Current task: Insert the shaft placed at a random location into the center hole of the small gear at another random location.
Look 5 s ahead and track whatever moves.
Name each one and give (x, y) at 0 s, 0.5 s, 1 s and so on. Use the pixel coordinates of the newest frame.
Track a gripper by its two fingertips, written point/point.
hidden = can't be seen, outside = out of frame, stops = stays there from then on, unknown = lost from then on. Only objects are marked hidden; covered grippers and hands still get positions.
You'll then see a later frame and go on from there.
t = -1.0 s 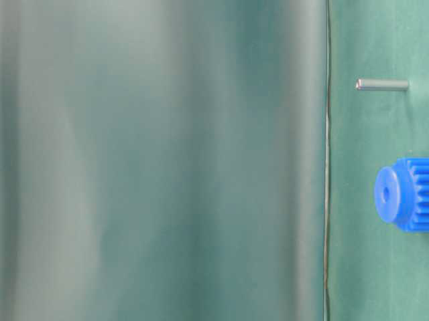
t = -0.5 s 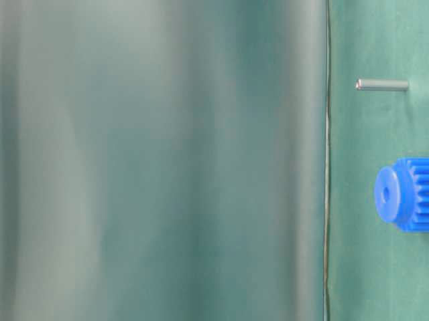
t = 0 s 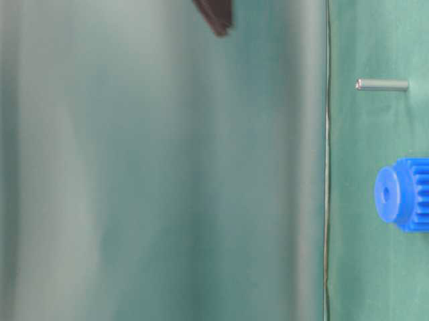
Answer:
silver metal shaft: (382, 85) (382, 85) (382, 85) (384, 85) (364, 84) (333, 83) (324, 94) (336, 163) (344, 196) (352, 197) (359, 195)
black robot gripper: (226, 29)/(221, 34) (320, 73)/(305, 69) (375, 92)/(354, 82) (368, 90)/(359, 85) (346, 88)/(341, 84) (314, 85)/(309, 83) (304, 96)/(300, 93) (312, 166)/(308, 163) (319, 199)/(315, 196) (327, 202)/(322, 198) (333, 201)/(329, 197)

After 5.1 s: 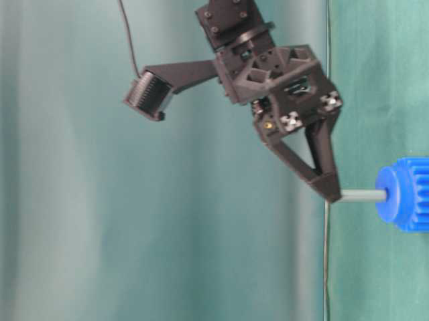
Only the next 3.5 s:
silver metal shaft: (360, 195) (363, 196) (353, 195) (355, 197) (380, 195) (391, 195) hidden hidden
black robot gripper: (334, 201)/(330, 197) (339, 205)/(334, 201) (329, 202)/(324, 198) (332, 204)/(327, 200) (358, 202)/(352, 198) (373, 200)/(367, 196) (384, 201)/(371, 194) (393, 205)/(364, 191)

